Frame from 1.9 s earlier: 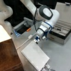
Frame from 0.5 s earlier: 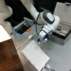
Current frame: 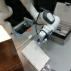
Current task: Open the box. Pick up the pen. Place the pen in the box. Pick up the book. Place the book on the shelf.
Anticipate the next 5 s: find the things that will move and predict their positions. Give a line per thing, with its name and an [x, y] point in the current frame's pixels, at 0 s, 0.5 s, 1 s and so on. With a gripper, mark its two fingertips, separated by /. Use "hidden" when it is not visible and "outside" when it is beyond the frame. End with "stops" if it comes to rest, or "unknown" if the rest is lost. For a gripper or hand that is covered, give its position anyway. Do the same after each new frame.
white spiral notebook: [36, 55] [36, 55] [36, 55] [35, 55] [35, 55] [35, 53] [35, 50] [35, 46] [35, 42] [33, 37] [28, 32]
gripper: [36, 44]/[36, 47] [36, 44]/[36, 47] [36, 46]/[35, 47] [35, 47]/[35, 47] [35, 46]/[35, 46] [35, 44]/[34, 44] [35, 41]/[35, 41] [36, 37]/[36, 37] [37, 33]/[36, 33] [35, 26]/[35, 27] [32, 22]/[31, 22]

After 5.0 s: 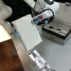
white spiral notebook: [28, 32] [21, 30] [14, 32] [9, 35] [4, 38] [1, 42] [0, 45] stops
gripper: [32, 22]/[31, 22] [26, 20]/[25, 20] [20, 22]/[20, 22] [14, 26]/[14, 26] [10, 28]/[10, 28] [4, 31]/[4, 31] [1, 33]/[1, 33] [2, 34]/[2, 33] [9, 29]/[8, 29] [17, 24]/[16, 25] [22, 25]/[23, 25]

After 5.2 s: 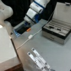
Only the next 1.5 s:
gripper: [25, 26]/[28, 25] [31, 29]/[36, 25] [35, 30]/[40, 25] [37, 32]/[42, 27]

